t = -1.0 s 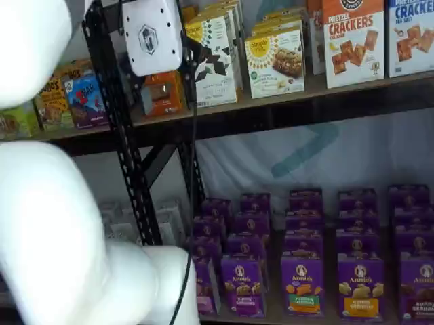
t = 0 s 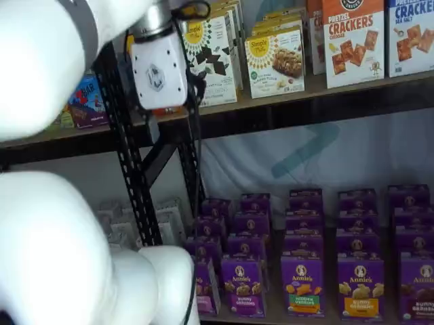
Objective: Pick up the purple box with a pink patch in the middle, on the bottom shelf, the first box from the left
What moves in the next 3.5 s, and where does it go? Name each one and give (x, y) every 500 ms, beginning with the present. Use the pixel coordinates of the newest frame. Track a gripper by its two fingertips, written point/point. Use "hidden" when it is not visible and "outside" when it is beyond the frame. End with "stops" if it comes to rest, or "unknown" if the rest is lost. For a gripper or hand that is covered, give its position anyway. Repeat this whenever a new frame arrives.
gripper: (156, 137)/(194, 134) (164, 172)/(198, 171) (166, 196)/(199, 197) (172, 225)/(202, 225) (176, 254)/(204, 255) (175, 271)/(201, 272) (181, 271)/(206, 274) (189, 264)/(212, 266)

